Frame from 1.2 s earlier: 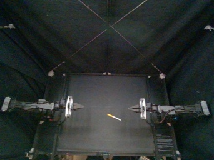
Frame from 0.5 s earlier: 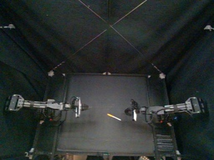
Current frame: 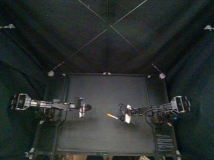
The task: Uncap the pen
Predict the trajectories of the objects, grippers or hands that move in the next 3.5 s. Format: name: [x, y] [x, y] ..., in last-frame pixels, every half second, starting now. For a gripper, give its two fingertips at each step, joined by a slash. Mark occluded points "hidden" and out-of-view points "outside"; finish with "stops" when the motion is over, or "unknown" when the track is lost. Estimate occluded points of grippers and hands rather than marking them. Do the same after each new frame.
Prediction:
white pen body: [115, 118] [115, 118] [115, 117] [113, 115] [111, 112] [111, 111] [113, 111] [115, 110]
orange pen cap: [110, 115] [110, 115] [110, 116] [107, 114] [105, 112] [103, 110] [99, 109] [96, 108]
robot's left gripper: [93, 107]/[93, 109] [94, 108]/[94, 110] [95, 108]/[95, 110] [98, 105]/[98, 113] [102, 107]/[101, 115] [105, 107]/[105, 115] [105, 109]/[105, 113] [99, 107]/[99, 111]
robot's right gripper: [122, 122]/[123, 115] [121, 124]/[121, 116] [121, 122]/[121, 118] [118, 117]/[118, 114] [115, 114]/[115, 111] [115, 114]/[115, 111] [114, 114]/[114, 111] [118, 114]/[119, 111]

